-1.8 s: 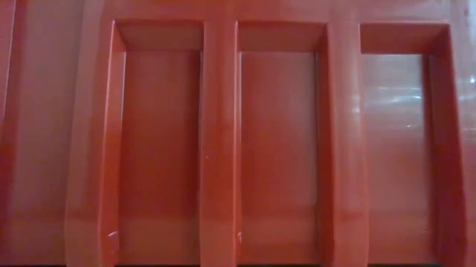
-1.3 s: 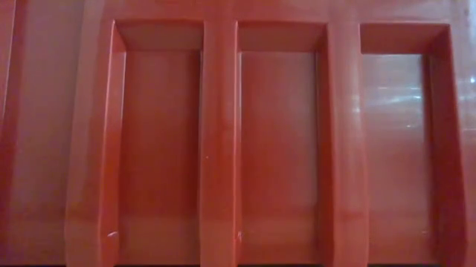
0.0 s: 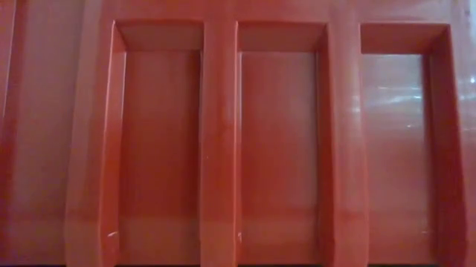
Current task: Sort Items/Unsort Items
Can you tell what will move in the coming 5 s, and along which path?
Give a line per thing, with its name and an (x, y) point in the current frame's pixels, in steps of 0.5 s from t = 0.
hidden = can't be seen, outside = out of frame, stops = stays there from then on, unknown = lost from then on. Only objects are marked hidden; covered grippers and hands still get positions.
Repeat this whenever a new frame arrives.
red ribbed plastic crate: (238, 132) (238, 132) (238, 132) (238, 132) (238, 132) (238, 132) (240, 132) (249, 132) stops

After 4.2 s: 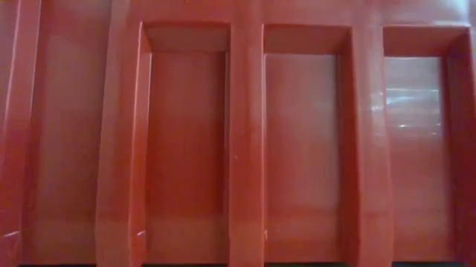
red ribbed plastic crate: (250, 132) (250, 132) (250, 132) (250, 132) (250, 132) (250, 132) (250, 132) (250, 132) (250, 132) (250, 129) (248, 114)

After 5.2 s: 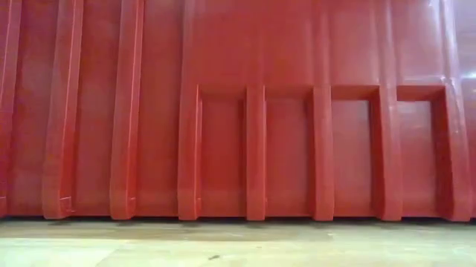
red ribbed plastic crate: (247, 108) (247, 108) (247, 108) (248, 106) (250, 103) (260, 99) stops

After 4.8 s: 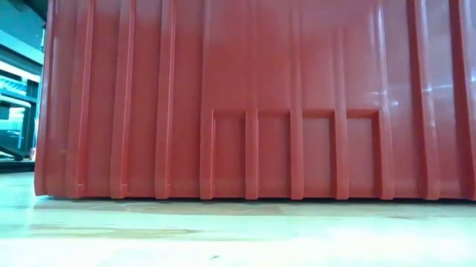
red ribbed plastic crate: (260, 99) (261, 99) (264, 96) (264, 94) (269, 89) (272, 79) (229, 100) (229, 100) (234, 101) (238, 101) (239, 101)

